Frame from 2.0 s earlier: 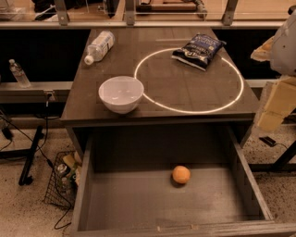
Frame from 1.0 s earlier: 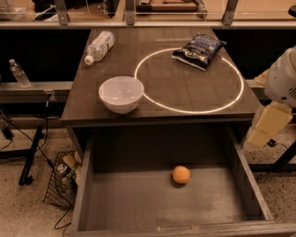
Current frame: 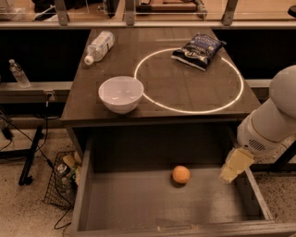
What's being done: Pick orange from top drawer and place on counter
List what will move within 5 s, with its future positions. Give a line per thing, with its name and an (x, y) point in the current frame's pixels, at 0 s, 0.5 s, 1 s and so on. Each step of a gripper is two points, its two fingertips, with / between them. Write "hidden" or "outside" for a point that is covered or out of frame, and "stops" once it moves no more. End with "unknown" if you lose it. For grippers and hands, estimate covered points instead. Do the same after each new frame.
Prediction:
orange: (181, 175) (181, 175) (181, 175) (181, 175) (180, 175) (179, 176) (178, 177) (187, 163) (196, 150) (196, 130) (196, 110)
robot gripper: (223, 180)/(239, 129) (209, 189)/(226, 142) (200, 192)/(218, 147) (186, 196)/(203, 151) (179, 194)/(194, 156) (175, 189)/(187, 162) (171, 184)/(179, 168) (180, 171)/(188, 154) (188, 157)/(197, 140) (188, 138)/(197, 121) (189, 118)/(198, 101)

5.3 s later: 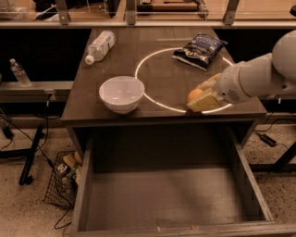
orange: (197, 97) (194, 93) (192, 89) (191, 86) (191, 85) (189, 82) (189, 81) (187, 82) (176, 88) (160, 72) (145, 56)
robot gripper: (189, 106)/(198, 88) (187, 101)/(196, 84) (185, 97)/(194, 80) (183, 94)/(194, 76) (181, 98)/(201, 69) (179, 102)/(202, 68) (178, 104)/(199, 70) (177, 104)/(195, 74) (177, 102)/(190, 79) (220, 91)/(242, 50) (264, 79)/(294, 21)

